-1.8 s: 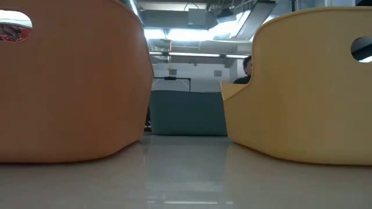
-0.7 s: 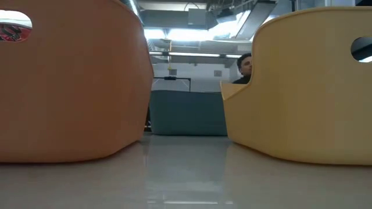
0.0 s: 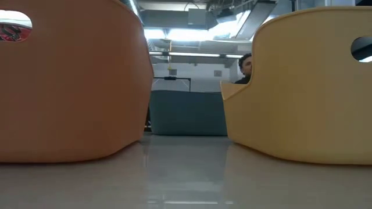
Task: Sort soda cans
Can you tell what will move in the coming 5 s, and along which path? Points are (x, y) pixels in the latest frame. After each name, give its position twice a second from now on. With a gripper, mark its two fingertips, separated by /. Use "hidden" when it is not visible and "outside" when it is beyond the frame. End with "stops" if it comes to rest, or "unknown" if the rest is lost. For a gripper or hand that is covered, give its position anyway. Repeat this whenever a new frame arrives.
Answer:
maroon soda can: hidden (163, 2) (156, 6) (145, 9) (138, 10) hidden hidden hidden hidden hidden hidden
right gripper: outside outside outside outside outside (115, 49)/(139, 60) (116, 73)/(138, 81) (113, 72)/(139, 82) (118, 59)/(144, 74) (174, 37)/(194, 49) (245, 31)/(259, 28)

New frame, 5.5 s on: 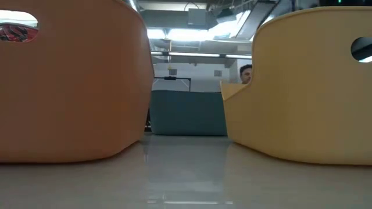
right gripper: outside outside (345, 78)/(363, 80) (346, 81)/(364, 82) (346, 79)/(364, 80) (345, 69)/(364, 71) (341, 59)/(362, 62) (338, 62)/(359, 65) (334, 65)/(356, 67) (317, 52)/(339, 55) (288, 20)/(309, 29)

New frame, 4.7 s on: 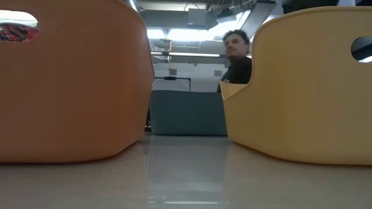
right gripper: (302, 38)/(323, 42) (278, 8)/(300, 20) (266, 61)/(286, 67) (264, 84)/(286, 87) (260, 84)/(294, 87) outside outside outside outside outside outside

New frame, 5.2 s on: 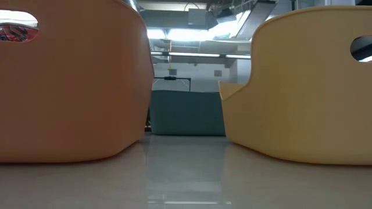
red soda can: hidden (317, 10) (331, 40) (350, 82) (352, 87) stops

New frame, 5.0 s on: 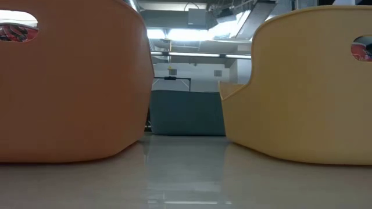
red soda can: (352, 88) (352, 88) (352, 88) (348, 88) (344, 88) (341, 89) stops
red soda can: hidden (191, 22) (230, 39) (234, 81) (242, 95) (250, 100) stops
left gripper: outside (172, 25)/(189, 6) (210, 37)/(232, 21) (217, 77)/(237, 70) (214, 72)/(230, 58) (204, 51)/(216, 27) outside outside outside outside outside

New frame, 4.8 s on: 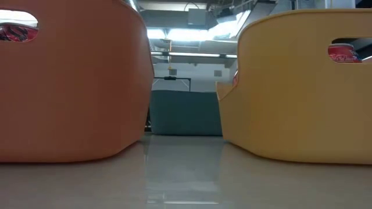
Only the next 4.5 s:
red soda can: hidden hidden (214, 16) (236, 46) (246, 73) hidden hidden hidden hidden hidden
left gripper: outside outside (189, 9)/(214, 0) (220, 46)/(249, 31) (234, 74)/(262, 61) (237, 83)/(269, 67) (237, 76)/(273, 55) outside outside outside

